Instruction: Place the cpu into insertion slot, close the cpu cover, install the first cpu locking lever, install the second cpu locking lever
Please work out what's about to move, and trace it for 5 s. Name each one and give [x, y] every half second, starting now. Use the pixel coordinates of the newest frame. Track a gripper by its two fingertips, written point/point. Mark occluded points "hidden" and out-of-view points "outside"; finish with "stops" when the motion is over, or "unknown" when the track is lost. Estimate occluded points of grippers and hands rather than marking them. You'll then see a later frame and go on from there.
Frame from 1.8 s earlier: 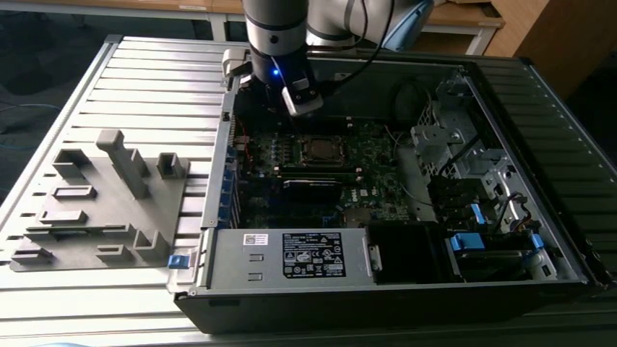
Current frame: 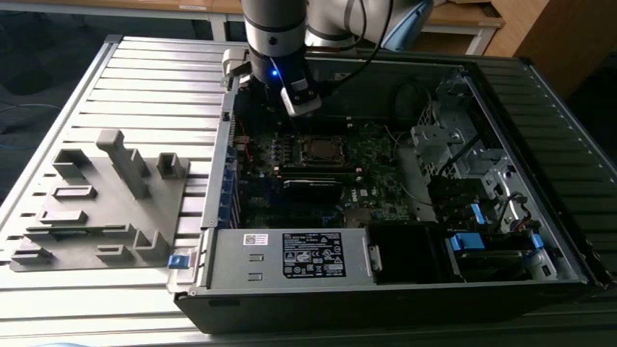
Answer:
metal cpu locking lever: [291, 120] [292, 120] [292, 120] [299, 122] [305, 124] [312, 126] [317, 128] stops
gripper: [282, 121]/[282, 121] [282, 120]/[282, 120] [283, 119]/[283, 119] [288, 119]/[288, 119] [295, 119]/[295, 119] [302, 120]/[301, 120] [306, 120]/[306, 120] [306, 123]/[306, 123] [307, 124]/[307, 124] [310, 123]/[310, 123] [313, 122]/[313, 122]

